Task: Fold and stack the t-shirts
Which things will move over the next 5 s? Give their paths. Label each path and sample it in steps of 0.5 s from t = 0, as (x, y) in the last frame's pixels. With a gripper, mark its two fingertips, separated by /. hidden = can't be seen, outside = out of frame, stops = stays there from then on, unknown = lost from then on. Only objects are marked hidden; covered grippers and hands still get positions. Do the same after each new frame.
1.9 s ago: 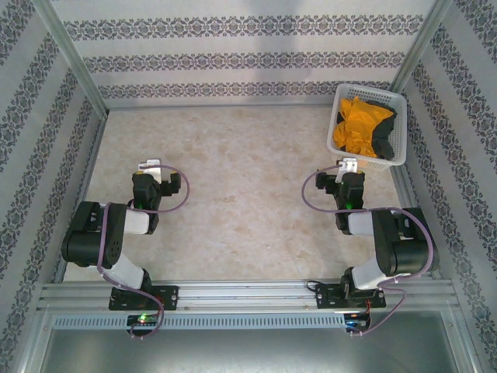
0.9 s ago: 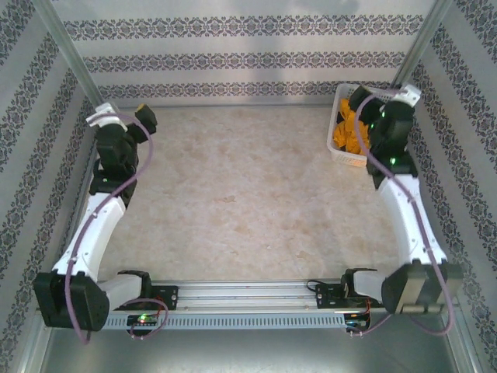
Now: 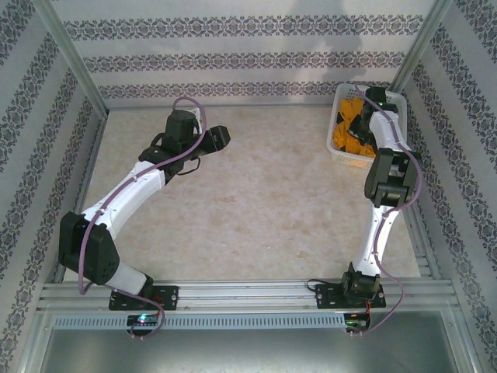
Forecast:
orange t-shirt: (359, 127) (357, 118) (318, 123) (250, 152) (224, 176) (221, 179) (221, 179) (221, 178) (217, 180) (212, 183) (211, 183)
robot's left gripper: (212, 139)/(227, 135) (208, 138)/(218, 135) (185, 137)/(196, 133) (151, 140)/(165, 134) (149, 164)/(163, 155) (176, 230)/(191, 215) (196, 236)/(202, 213) (187, 217)/(187, 216) (147, 185)/(147, 184) (147, 174)/(147, 173) (146, 170)/(146, 169)
robot's right gripper: (358, 137)/(360, 139) (369, 85)/(369, 86) (292, 37)/(292, 37) (229, 68)/(230, 68) (196, 212)/(208, 205) (256, 160)/(271, 165) (256, 168)/(269, 175) (261, 166)/(272, 175) (262, 160)/(269, 170) (245, 152)/(256, 160) (247, 155)/(249, 155)

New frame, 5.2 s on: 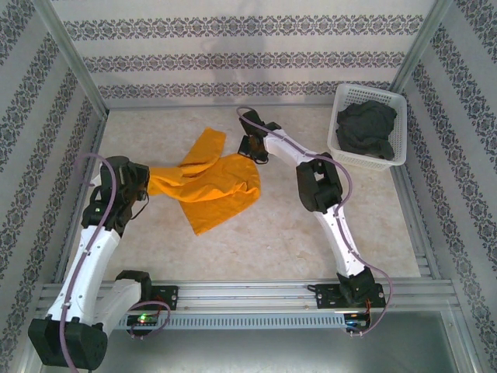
orange t-shirt: (210, 183) (221, 139) (212, 92) (215, 128) (216, 141) (216, 142) (216, 144) (217, 155) (220, 164) stops
robot's left gripper: (144, 169)/(144, 169) (140, 136)/(140, 135) (123, 65)/(123, 65) (144, 187)/(152, 173) (139, 198)/(144, 185) (152, 195)/(156, 183) (156, 201)/(157, 200) (132, 203)/(132, 203) (135, 215)/(139, 207) (131, 216)/(137, 204) (139, 227)/(144, 217)
robot's right gripper: (251, 155)/(251, 155) (281, 82)/(281, 82) (312, 26)/(312, 27) (314, 167)/(324, 176) (303, 162)/(311, 170) (295, 153)/(302, 161) (293, 160)/(299, 167) (297, 170)/(297, 170) (310, 203)/(310, 203) (309, 197)/(315, 203) (309, 195)/(315, 201)

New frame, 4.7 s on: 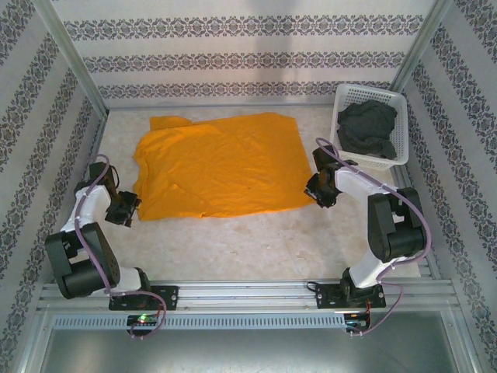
orange t-shirt: (222, 167) (222, 167) (222, 167) (222, 167) (222, 167) (222, 167) (222, 167) (222, 167) (222, 167) (221, 169) (219, 182)
robot's left gripper: (133, 220)/(138, 209) (139, 223)/(144, 212) (148, 193)/(155, 183) (166, 188)/(175, 178) (170, 187)/(177, 178) (170, 185)/(175, 180) (174, 187)/(174, 187) (162, 196)/(162, 196) (154, 212)/(155, 211) (140, 226)/(140, 226) (134, 246)/(134, 246)
robot's right gripper: (310, 196)/(316, 201) (307, 195)/(313, 201) (306, 193)/(312, 198) (307, 193)/(314, 199) (310, 194)/(317, 200) (312, 197)/(319, 203) (313, 196)/(320, 202) (319, 198)/(325, 203) (318, 202)/(323, 207) (321, 203)/(322, 203) (325, 219)/(326, 219)

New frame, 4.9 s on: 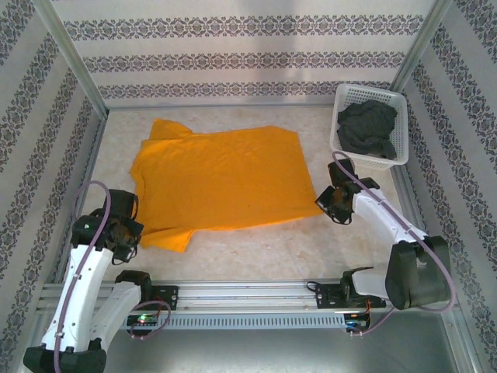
robot's left gripper: (132, 242)/(133, 242) (134, 228)/(134, 228) (142, 191)/(142, 191) (143, 181)/(143, 181) (147, 174)/(147, 174) (130, 181)/(143, 171) (128, 233)/(136, 221) (135, 227)/(141, 218) (136, 221)/(139, 216) (132, 210)/(132, 210) (119, 213)/(129, 205)
robot's right gripper: (326, 210)/(326, 210) (324, 217)/(324, 217) (316, 195)/(316, 196) (316, 187)/(316, 187) (313, 183)/(314, 183) (313, 177)/(324, 185) (315, 208)/(325, 216) (314, 211)/(321, 216) (314, 211)/(321, 216) (317, 212)/(321, 215) (317, 211)/(319, 212)

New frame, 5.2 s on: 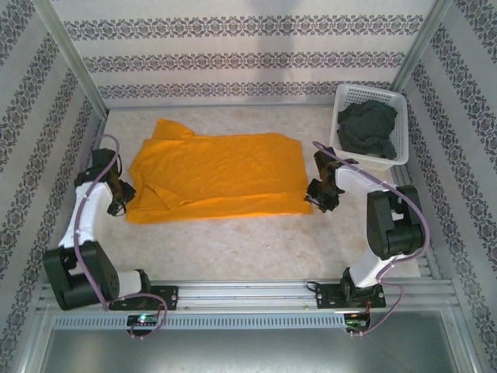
orange t-shirt: (217, 174) (217, 174) (228, 179) (235, 184) stops
robot's left gripper: (117, 208)/(126, 200) (131, 223)/(136, 218) (144, 228)/(144, 228) (146, 232)/(152, 225) (188, 227)/(194, 218) (191, 218)/(193, 216) (198, 201)/(199, 201) (217, 183)/(218, 183) (199, 190)/(211, 185) (143, 238)/(152, 227) (148, 239)/(156, 229)
robot's right gripper: (310, 203)/(316, 208) (305, 205)/(306, 206) (320, 210)/(321, 211) (320, 209)/(329, 213) (264, 186)/(272, 189) (266, 187)/(273, 191) (272, 185)/(278, 188) (278, 184)/(283, 187) (282, 186)/(288, 190) (320, 205)/(327, 212) (326, 215)/(334, 223)

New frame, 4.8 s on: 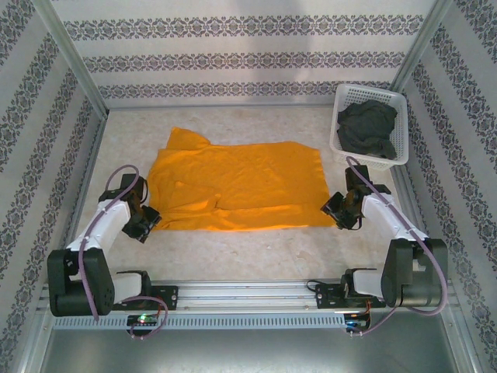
orange t-shirt: (237, 184) (237, 184) (237, 184) (237, 184) (238, 188) (239, 193) stops
robot's left gripper: (147, 236)/(155, 226) (144, 237)/(150, 230) (145, 230)/(152, 224) (151, 229)/(152, 228) (142, 224)/(143, 223) (144, 246)/(146, 244) (141, 220)/(150, 209) (177, 192)/(184, 186) (179, 196)/(184, 191) (183, 188)/(184, 188) (177, 188)/(187, 182)
robot's right gripper: (325, 213)/(332, 221) (327, 219)/(335, 227) (327, 221)/(333, 227) (331, 221)/(331, 222) (338, 216)/(338, 217) (340, 231)/(340, 231) (314, 192)/(322, 197) (264, 184)/(271, 187) (268, 183)/(275, 186) stops

